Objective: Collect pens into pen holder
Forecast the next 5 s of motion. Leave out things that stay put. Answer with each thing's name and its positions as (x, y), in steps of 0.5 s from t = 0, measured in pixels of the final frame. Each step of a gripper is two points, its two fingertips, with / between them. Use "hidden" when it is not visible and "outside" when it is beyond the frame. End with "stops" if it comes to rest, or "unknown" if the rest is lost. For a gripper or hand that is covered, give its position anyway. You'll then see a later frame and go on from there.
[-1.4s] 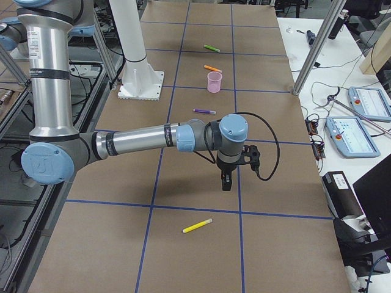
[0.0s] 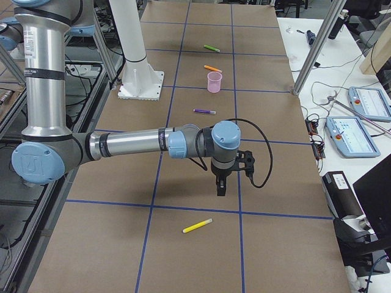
yellow pen: (197, 226) (197, 226) (197, 226) (197, 226) (197, 226) (197, 226) (197, 226) (198, 225) (200, 222) (201, 218) (215, 195)
robot's right gripper: (219, 171)/(220, 192) (215, 173)/(217, 194) (204, 201)/(209, 222) (210, 207)/(214, 228) (206, 211)/(209, 229) (203, 215)/(206, 230) (202, 214)/(205, 228) (200, 216)/(202, 228) (199, 218)/(200, 226) (200, 218)/(201, 222) (217, 197)/(217, 201)

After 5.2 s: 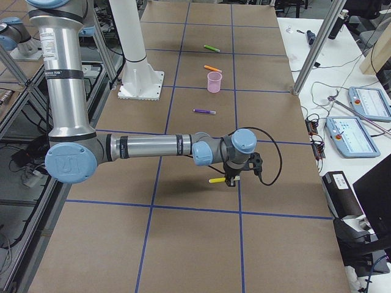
yellow pen: (224, 179) (225, 144) (225, 108) (226, 72) (222, 72) (219, 73) (215, 81) (214, 82) hidden hidden hidden
robot's left gripper: outside outside outside outside/(220, 1) outside/(220, 2) outside/(221, 2) (225, 1)/(223, 4) (229, 9)/(227, 12) (227, 24)/(224, 29) (218, 40)/(213, 44) (219, 44)/(213, 48)
robot's right gripper: (226, 179)/(227, 182) (241, 136)/(241, 139) (238, 92)/(237, 95) (229, 71)/(228, 73) (225, 69)/(224, 71) (221, 72)/(221, 74) (221, 69)/(218, 77) (225, 66)/(221, 79) (234, 85)/(231, 99) (233, 109)/(232, 125) (230, 125)/(230, 140)

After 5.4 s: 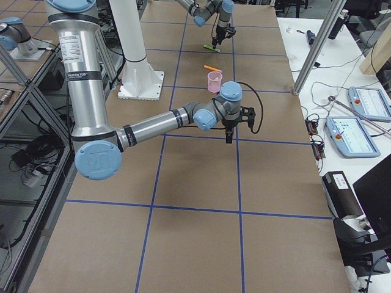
green pen: (212, 48) (212, 48) (212, 48) (213, 48) (214, 48) (218, 48) (225, 51) (223, 61) (221, 69) hidden hidden
robot's left gripper: (220, 46)/(214, 50) (218, 47)/(213, 51) (218, 48)/(213, 52) (217, 48)/(213, 52) (215, 50)/(214, 51) (220, 50)/(219, 51) (230, 52)/(228, 52) (227, 63)/(225, 65) (225, 70)/(223, 71) (226, 69)/(221, 72) (227, 50)/(219, 58)
robot's right gripper: (230, 126)/(229, 142) (230, 126)/(229, 142) (231, 125)/(230, 141) (231, 125)/(230, 141) (231, 125)/(230, 140) (233, 124)/(232, 140) (233, 125)/(232, 141) (234, 125)/(232, 141) (234, 126)/(232, 142) (234, 126)/(232, 142) (231, 114)/(228, 129)

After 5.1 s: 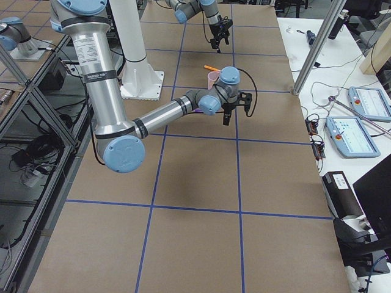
purple pen: (205, 112) (205, 112) (205, 112) (205, 112) (205, 112) (205, 112) (209, 104) (216, 93) (220, 83) (219, 73) (218, 69)
robot's left gripper: (228, 46)/(220, 54) (225, 31)/(221, 37) (221, 25)/(218, 31) (221, 24)/(218, 30) (221, 24)/(218, 29) (221, 24)/(218, 29) (221, 24)/(218, 29) (222, 23)/(218, 28) (223, 20)/(219, 25) stops
robot's right gripper: (229, 110)/(227, 125) (214, 100)/(212, 113) (210, 101)/(208, 112) (210, 105)/(208, 114) (209, 107)/(208, 115) (208, 109)/(207, 115) (207, 111)/(206, 113) (214, 100)/(213, 102) (222, 80)/(221, 82) (222, 67)/(221, 70) (220, 68)/(219, 70)

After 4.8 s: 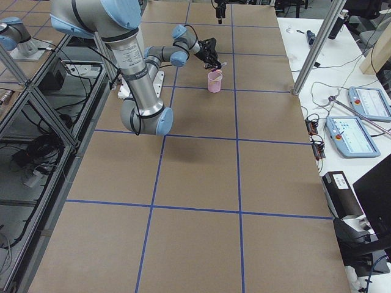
purple pen: (219, 67) (217, 72) (216, 77) hidden hidden hidden (216, 80) stops
orange pen: (213, 69) (213, 69) (213, 69) hidden hidden hidden (213, 69) (214, 69) (216, 68) (219, 67) (220, 65)
robot's left gripper: (224, 19)/(221, 25) (225, 20)/(221, 26) (228, 28)/(225, 34) (218, 48)/(214, 54) (217, 61)/(212, 66) (217, 66)/(212, 71) (216, 67)/(212, 72) (216, 68)/(212, 73) (215, 70)/(213, 72) (220, 69)/(219, 70) (227, 60)/(225, 62)
robot's right gripper: (221, 67)/(220, 69) (218, 69)/(217, 72) (219, 65)/(216, 78) (226, 82)/(223, 95) (236, 99)/(235, 114) (240, 106)/(238, 121) (240, 107)/(238, 123) stops

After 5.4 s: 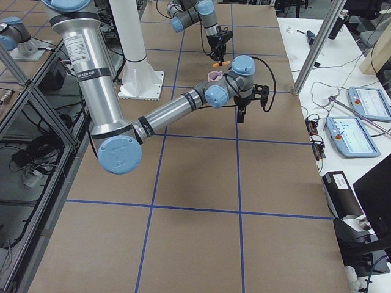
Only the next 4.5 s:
orange pen: (221, 63) (219, 67) (216, 74) (214, 78) stops
robot's left gripper: (223, 65)/(222, 67) (221, 68)/(219, 70) (222, 68)/(219, 71) (225, 65)/(218, 72) (234, 51)/(229, 58) (234, 30)/(232, 36) (230, 8)/(228, 13) outside outside outside
robot's right gripper: (244, 106)/(241, 122) (244, 107)/(241, 123) (244, 108)/(242, 124) (244, 109)/(242, 124) (246, 106)/(244, 122) (248, 112)/(246, 128) (246, 135)/(245, 153) (231, 160)/(231, 180) (221, 173)/(222, 194) (218, 178)/(217, 199)

